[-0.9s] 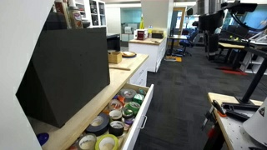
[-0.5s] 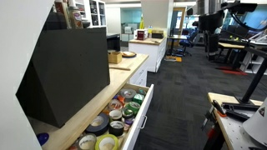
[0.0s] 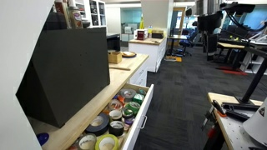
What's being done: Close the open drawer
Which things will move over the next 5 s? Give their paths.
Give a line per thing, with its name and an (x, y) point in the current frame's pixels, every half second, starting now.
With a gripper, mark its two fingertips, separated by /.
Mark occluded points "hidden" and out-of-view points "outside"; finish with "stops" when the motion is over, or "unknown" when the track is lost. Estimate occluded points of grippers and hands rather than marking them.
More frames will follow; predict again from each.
gripper: (205, 52)/(209, 60) (188, 60)/(196, 67) (174, 70)/(185, 79) (173, 71)/(184, 79) (167, 80)/(180, 89) (154, 92)/(168, 101) (150, 102)/(167, 110) (150, 102)/(166, 110) (147, 111)/(163, 118) (138, 116)/(152, 123) (132, 119)/(146, 126)

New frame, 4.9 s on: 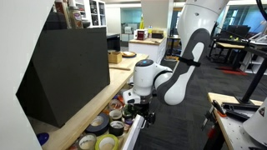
white drawer with tape rolls: (120, 119) (120, 119) (120, 119) (120, 119) (120, 119) (120, 119) (119, 119) (112, 118) (105, 116) (102, 116) (102, 116)
gripper: (133, 118)/(147, 125) (131, 121)/(144, 128) (131, 118)/(144, 124) (132, 117)/(145, 124) (133, 121)/(144, 126) (133, 122)/(139, 124) (133, 122)/(138, 124) (126, 119)/(131, 121) (113, 115)/(118, 117) (111, 114)/(115, 116) (105, 110)/(115, 115)

